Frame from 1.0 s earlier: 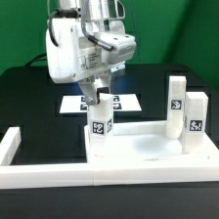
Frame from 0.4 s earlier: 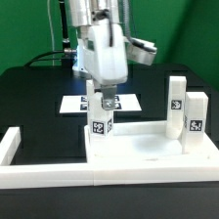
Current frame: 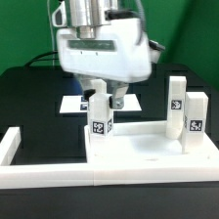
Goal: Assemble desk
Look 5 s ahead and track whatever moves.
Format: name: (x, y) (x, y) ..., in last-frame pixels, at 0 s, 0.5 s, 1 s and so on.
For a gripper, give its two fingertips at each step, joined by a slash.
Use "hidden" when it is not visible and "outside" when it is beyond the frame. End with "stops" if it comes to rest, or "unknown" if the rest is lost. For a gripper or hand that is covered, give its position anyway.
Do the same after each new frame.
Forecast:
gripper: (92, 101)/(114, 107) (89, 104)/(115, 108) (96, 104)/(104, 108) (110, 104)/(105, 110) (106, 102)/(103, 113) (94, 104)/(112, 112) (85, 108)/(119, 112) (95, 108)/(107, 111) (100, 107)/(100, 112) (104, 108)/(97, 114) (96, 107)/(106, 115)

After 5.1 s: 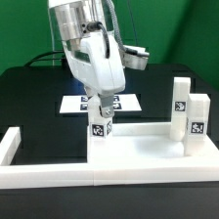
gripper: (95, 107)/(107, 115) (89, 108)/(126, 109) (95, 109)/(109, 111) (104, 108)/(107, 114) (109, 109)/(104, 115) (103, 107)/(111, 118) (91, 108)/(120, 116) (93, 110)/(115, 113) (93, 109)/(102, 114) (98, 106)/(95, 113) (98, 107)/(92, 114)

